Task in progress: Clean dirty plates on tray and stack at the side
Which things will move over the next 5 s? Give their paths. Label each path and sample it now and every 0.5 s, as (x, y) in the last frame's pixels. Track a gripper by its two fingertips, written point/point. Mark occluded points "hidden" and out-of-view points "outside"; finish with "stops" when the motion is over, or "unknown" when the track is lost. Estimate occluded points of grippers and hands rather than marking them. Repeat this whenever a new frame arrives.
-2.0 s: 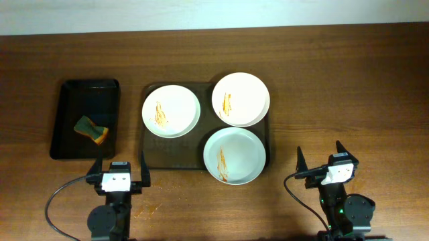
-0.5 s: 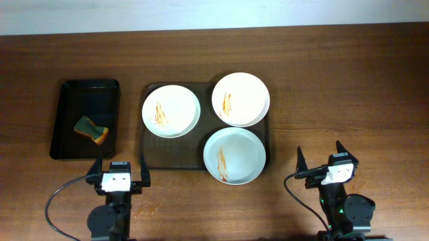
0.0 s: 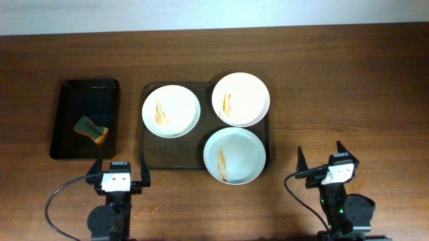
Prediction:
cream white plate: (171, 111) (171, 111) (171, 111) (171, 111) (171, 111) (171, 111) (171, 111) (171, 111) (170, 113) (171, 115) (173, 120)
robot's left gripper: (103, 153)/(141, 152) (103, 153)/(141, 152) (112, 144)/(150, 149) (106, 113)/(146, 120) (134, 81)/(164, 88) (121, 100)/(153, 96) (72, 112)/(104, 97) (80, 119)/(111, 104) (89, 123)/(105, 114) (81, 134)/(93, 123) (98, 136)/(98, 136)
robot's right gripper: (300, 147)/(336, 142) (303, 146)/(338, 142) (304, 141)/(341, 135) (302, 115)/(338, 108) (291, 100)/(323, 98) (223, 79)/(249, 77) (193, 107)/(207, 105) (194, 112)/(202, 112) (197, 113)/(197, 113) (197, 113)/(197, 113) (199, 117)/(199, 117)

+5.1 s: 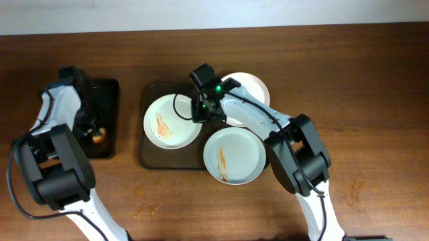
green and yellow sponge: (95, 132) (130, 103) (163, 120) (163, 130) (156, 110) (167, 118) (144, 122) (150, 109) (145, 91) stops
cream white plate: (173, 121) (173, 117) (172, 117) (171, 114) (170, 108) (168, 115) (164, 118) (170, 114) (193, 94) (199, 79) (222, 90)
robot's left gripper: (97, 133)/(97, 133) (141, 94)/(141, 94) (166, 120)/(166, 120) (164, 132)/(164, 132) (156, 107)/(156, 107) (164, 123)/(164, 123) (140, 116)/(140, 116) (152, 112)/(152, 112) (145, 88)/(145, 88) stops
robot's right gripper: (200, 117)/(200, 117) (200, 110)/(200, 110) (199, 111)/(199, 111) (198, 111)/(198, 111) (198, 113)/(198, 113) (197, 114)/(197, 114) (192, 117)/(193, 117) (193, 119)/(193, 119) (225, 81)/(225, 81) (220, 73)/(220, 73) (273, 76)/(273, 76)

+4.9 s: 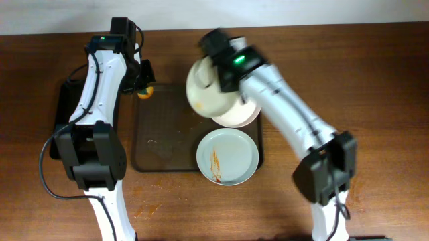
green and yellow sponge: (145, 90) (145, 89) (145, 88) (146, 89) (146, 90) (147, 91) (147, 97) (150, 107) (162, 129) (163, 127) (166, 133)
cream white plate: (212, 87) (261, 100) (311, 113) stops
pale blue plate: (227, 157) (227, 157) (227, 157) (208, 149) (188, 140) (173, 134) (172, 132) (171, 131) (171, 129) (175, 119) (170, 127)
robot's left gripper: (145, 86)/(145, 86) (145, 86)/(145, 86) (146, 84)/(146, 84) (147, 84)/(147, 84) (147, 84)/(147, 84) (147, 87)/(147, 87) (147, 87)/(147, 87) (150, 100)/(150, 100) (162, 143)/(162, 143) (171, 118)/(171, 118) (161, 133)/(161, 133)
robot's right gripper: (243, 79)/(243, 79) (336, 119)/(336, 119) (301, 108)/(311, 112) (249, 148)/(262, 150) (249, 161)/(249, 161) (203, 132)/(205, 132) (202, 131)/(208, 131) (198, 128)/(198, 128) (197, 130)/(197, 130) (202, 125)/(202, 125) (196, 129)/(196, 129)

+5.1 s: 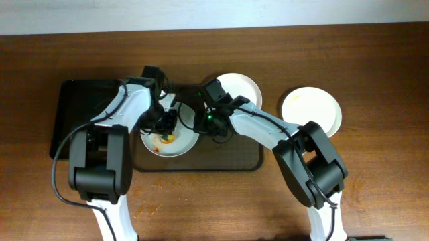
green and yellow sponge: (167, 135) (151, 137) (174, 123) (160, 131) (148, 141) (149, 125) (154, 103) (155, 94) (154, 94) (153, 96) (151, 97)
pale blue plate: (170, 129) (168, 128) (170, 124) (168, 128) (165, 132) (171, 131) (178, 129) (198, 107) (195, 96) (184, 122) (183, 138)
robot's left gripper: (169, 134)/(169, 134) (151, 138)/(151, 138) (177, 121)/(177, 121) (176, 146)/(176, 146) (149, 135)/(149, 135) (180, 122)/(180, 122) (161, 95)/(161, 95) (158, 96)/(158, 96) (157, 96)/(157, 96) (153, 98)/(153, 98) (153, 98)/(153, 98)
robot's right gripper: (197, 129)/(198, 129) (196, 129)/(196, 129) (198, 127)/(198, 127) (196, 130)/(196, 130) (196, 128)/(196, 128) (197, 128)/(197, 129) (197, 130)/(197, 130) (245, 101)/(245, 101) (233, 94)/(233, 94) (206, 129)/(207, 129) (202, 131)/(214, 128)

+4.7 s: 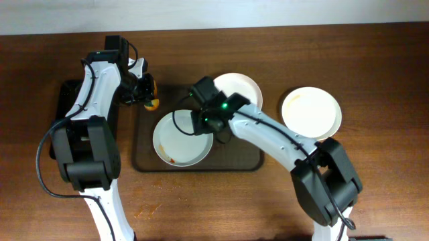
green and yellow sponge: (151, 97) (151, 97) (151, 97) (168, 125) (154, 108) (140, 92) hidden (157, 100) stops
pale blue plate: (183, 138) (183, 138) (177, 129) (176, 120) (174, 122) (173, 124) (182, 125) (207, 108) (249, 99) (298, 105) (319, 111)
robot's left gripper: (153, 98)/(153, 98) (153, 98)/(153, 98) (153, 98)/(153, 98) (169, 121)/(169, 121) (168, 135)/(168, 135) (145, 113)/(145, 113) (149, 95)/(149, 95) (154, 94)/(154, 94) (156, 95)/(156, 95) stops
robot's right gripper: (195, 125)/(210, 122) (203, 132)/(213, 131) (204, 128)/(205, 128) (203, 122)/(203, 122) (204, 122)/(204, 122) (198, 124)/(198, 124) (206, 128)/(206, 128) (243, 99)/(243, 99) (237, 91)/(237, 91) (332, 82)/(333, 82) (317, 111)/(330, 117)

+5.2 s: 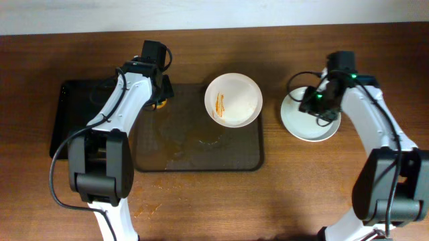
green and yellow sponge: (160, 100) (163, 103) (165, 105) (167, 106) (169, 107) (175, 107) (181, 106) (186, 108) (184, 112) (177, 116) (180, 123)
pinkish white plate: (233, 100) (224, 103) (215, 105) (206, 108) (199, 110) (199, 110) (198, 109) (198, 110) (196, 112) stops
robot's left gripper: (158, 96)/(158, 96) (165, 100)/(165, 100) (165, 99)/(165, 99) (165, 102)/(165, 102) (172, 98)/(172, 98) (188, 127)/(188, 127) (183, 100)/(183, 100) (191, 93)/(191, 93) (190, 115)/(190, 115) (178, 131)/(178, 131) (182, 127)/(182, 127)
robot's right gripper: (299, 107)/(313, 112) (242, 114)/(251, 119) (220, 118)/(244, 119) (226, 117)/(230, 115) (225, 116)/(225, 116) (224, 115)/(224, 116) stops

